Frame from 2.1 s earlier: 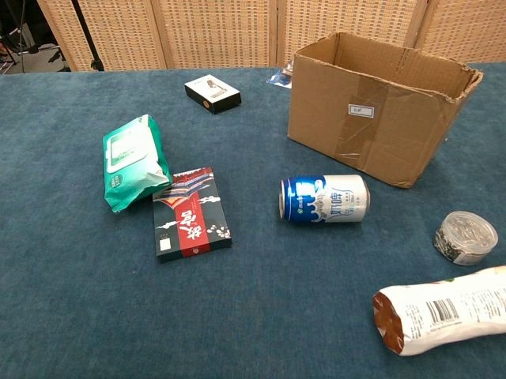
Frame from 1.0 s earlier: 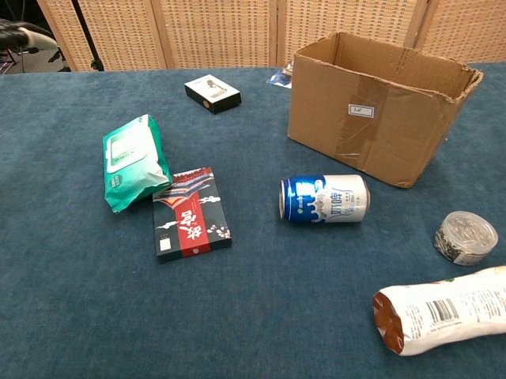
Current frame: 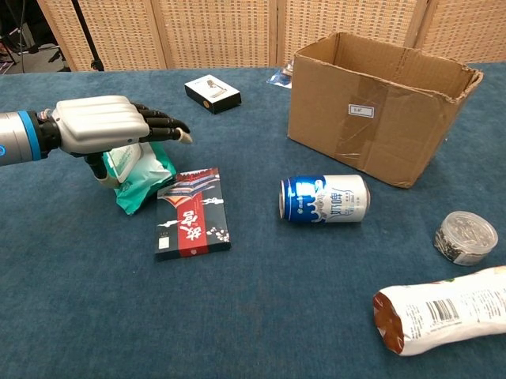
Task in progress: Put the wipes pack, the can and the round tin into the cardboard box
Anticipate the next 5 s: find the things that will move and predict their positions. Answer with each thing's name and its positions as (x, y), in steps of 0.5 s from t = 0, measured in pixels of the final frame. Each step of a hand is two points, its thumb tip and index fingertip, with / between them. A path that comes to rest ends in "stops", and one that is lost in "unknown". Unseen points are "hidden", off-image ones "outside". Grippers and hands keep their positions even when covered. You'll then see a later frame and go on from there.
green wipes pack: (138, 164) (134, 118) (162, 9) hidden (367, 30) (362, 80) (360, 86) hidden hidden hidden hidden
left robot hand: (118, 185)/(191, 141) (121, 141)/(168, 107) (148, 28)/(194, 0) outside (376, 36)/(405, 3) (351, 30)/(394, 0) (174, 9)/(230, 0) outside outside outside outside
right robot hand: outside outside outside outside outside outside outside outside (450, 208)/(344, 116) (374, 216)/(281, 136) (327, 215)/(252, 150)

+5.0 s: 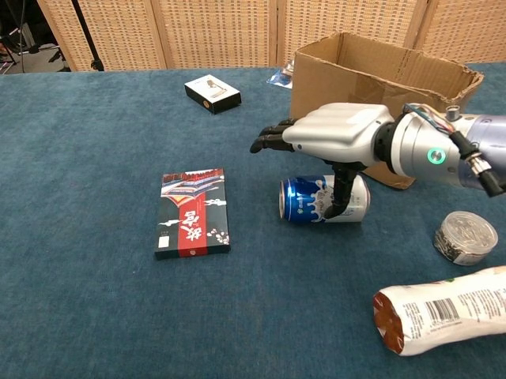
blue and white can: (324, 198) (323, 200) (281, 136) (317, 22) (370, 8) (383, 28) hidden hidden hidden hidden hidden
right robot hand: (327, 215)/(252, 150) (337, 223)/(291, 183) (297, 171)/(244, 111) (316, 53)/(284, 2) (353, 25)/(343, 0) (367, 52)/(352, 0) (361, 60)/(331, 0) (355, 36)/(304, 0) (441, 186)/(361, 139) (478, 207)/(397, 173) (498, 233)/(415, 201)

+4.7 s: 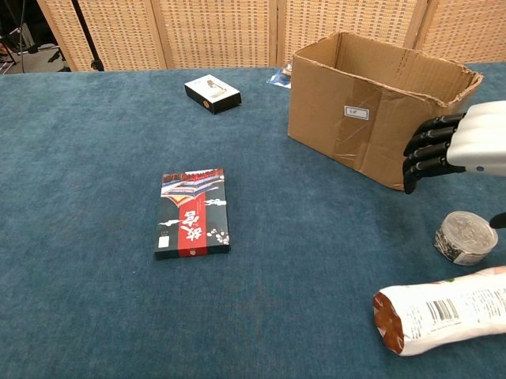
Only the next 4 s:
round clear tin: (466, 238) (466, 238) (466, 238) (456, 236) (474, 195) (504, 109) (450, 11) (369, 31) (364, 59)
right robot hand: (492, 223)/(409, 191) (501, 240)/(419, 208) (504, 250)/(425, 217) (487, 250)/(423, 223) (489, 206)/(454, 182) (504, 150)/(498, 124) outside (385, 41)/(343, 9) (385, 63)/(345, 23)

